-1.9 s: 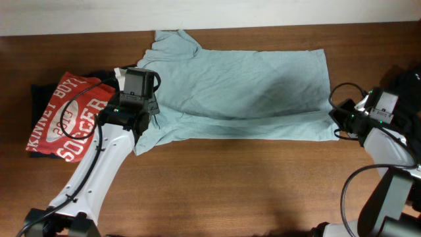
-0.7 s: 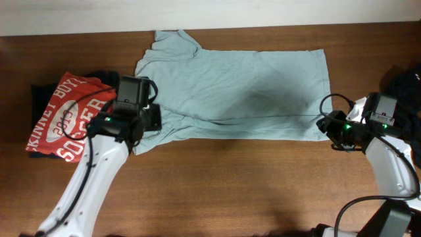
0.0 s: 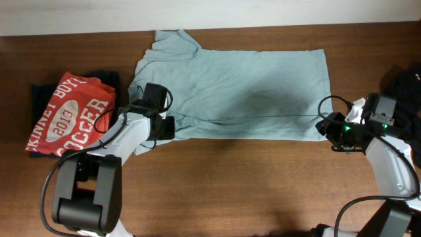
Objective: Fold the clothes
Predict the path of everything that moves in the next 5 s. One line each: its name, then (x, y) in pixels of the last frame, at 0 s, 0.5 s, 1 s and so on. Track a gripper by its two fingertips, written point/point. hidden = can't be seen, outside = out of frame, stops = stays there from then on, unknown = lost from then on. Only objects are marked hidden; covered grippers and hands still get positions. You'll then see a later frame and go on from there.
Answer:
robot's left gripper: (158, 132)/(169, 132) (162, 127)/(162, 127) (162, 111)/(162, 111) (163, 94)/(165, 94) (155, 103)/(171, 103) (163, 91)/(173, 91) (170, 96)/(179, 96) (172, 95)/(175, 95) (172, 96)/(172, 96) (166, 94)/(172, 92) (167, 97)/(173, 95)

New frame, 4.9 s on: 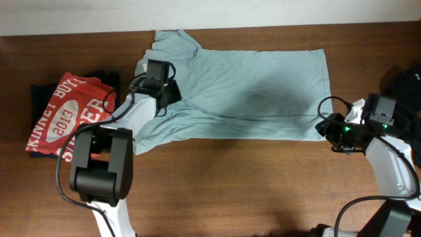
robot's left gripper: (166, 94)/(172, 92) (170, 96)/(170, 96) (171, 87)/(171, 87) (168, 93)/(174, 91) (172, 94)/(172, 94) (172, 94)/(172, 94) (183, 84)/(183, 84) (178, 85)/(187, 84) (156, 93)/(164, 91) stops
robot's right gripper: (316, 126)/(327, 135) (316, 127)/(327, 136) (316, 127)/(327, 136) (316, 127)/(327, 136) (316, 127)/(327, 136) (316, 127)/(326, 136) (316, 127)/(326, 136) (316, 127)/(326, 137) (316, 132)/(318, 134) (308, 129)/(308, 129) (305, 132)/(305, 132)

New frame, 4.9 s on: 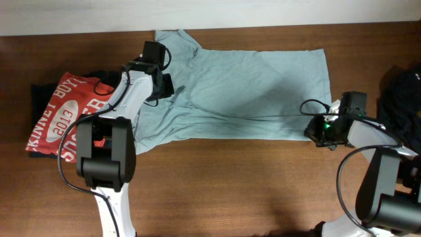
robot's left gripper: (156, 94)/(165, 92) (156, 94)/(165, 92) (156, 94)/(165, 93) (194, 95)/(200, 97) (220, 113)/(220, 113) (217, 130)/(217, 130) (215, 132)/(215, 132) stops
robot's right gripper: (306, 133)/(306, 133) (304, 125)/(305, 126) (305, 132)/(305, 132) (305, 124)/(305, 124) (286, 126)/(286, 127) (267, 127)/(267, 127) (260, 130)/(260, 130) (262, 123)/(262, 123) (266, 112)/(266, 112) (276, 124)/(276, 124) (272, 125)/(272, 125)

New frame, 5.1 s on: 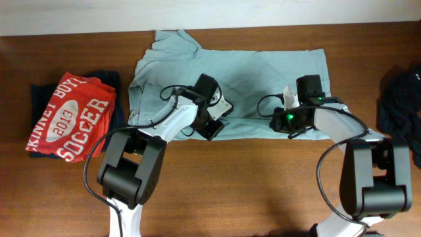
robot's right gripper: (269, 126)/(275, 127) (269, 125)/(275, 126) (268, 124)/(275, 125) (265, 129)/(273, 130) (263, 126)/(271, 126) (263, 118)/(270, 119) (268, 118)/(275, 119) (302, 127)/(311, 133) (319, 124)/(328, 132) (318, 118)/(325, 126) (322, 121)/(322, 121)

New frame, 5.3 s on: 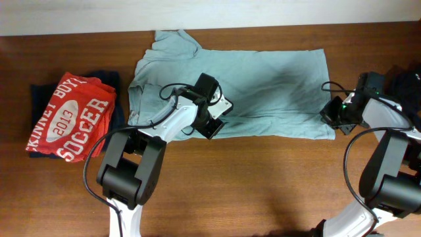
robot's left gripper: (213, 130)/(213, 130) (213, 130)/(213, 130) (213, 130)/(213, 130) (213, 130)/(213, 130) (213, 130)/(213, 130) (213, 130)/(213, 130) (213, 130)/(213, 130) (211, 129)/(214, 132) (209, 113)/(216, 119) (208, 107)/(216, 114) (208, 102)/(216, 109)
robot's right gripper: (323, 119)/(323, 119) (314, 123)/(322, 131) (318, 117)/(324, 124) (316, 121)/(323, 128) (319, 123)/(319, 124) (319, 116)/(319, 116) (323, 102)/(323, 102) (323, 101)/(330, 107) (317, 121)/(322, 126) (319, 131)/(320, 132) (328, 143)/(328, 143)

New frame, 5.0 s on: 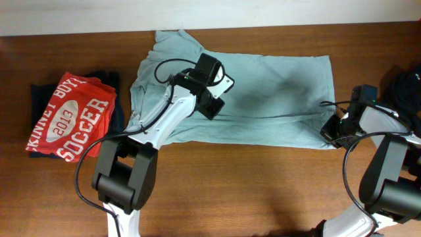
robot's left gripper: (208, 102)/(216, 109) (217, 115)/(222, 122) (216, 117)/(220, 122) (199, 110)/(204, 115) (181, 101)/(187, 105) (160, 104)/(164, 105) (152, 100)/(153, 100) (146, 102)/(151, 102) (140, 97)/(154, 99) (152, 116)/(154, 116) (156, 124)/(156, 124)
robot's right gripper: (328, 143)/(328, 143) (331, 146)/(331, 146) (334, 148)/(334, 148) (336, 150)/(336, 150) (336, 149)/(336, 150) (336, 149)/(336, 150) (336, 149)/(337, 150) (331, 144)/(339, 148) (329, 128)/(342, 136) (310, 127)/(313, 129) (281, 141)/(284, 142)

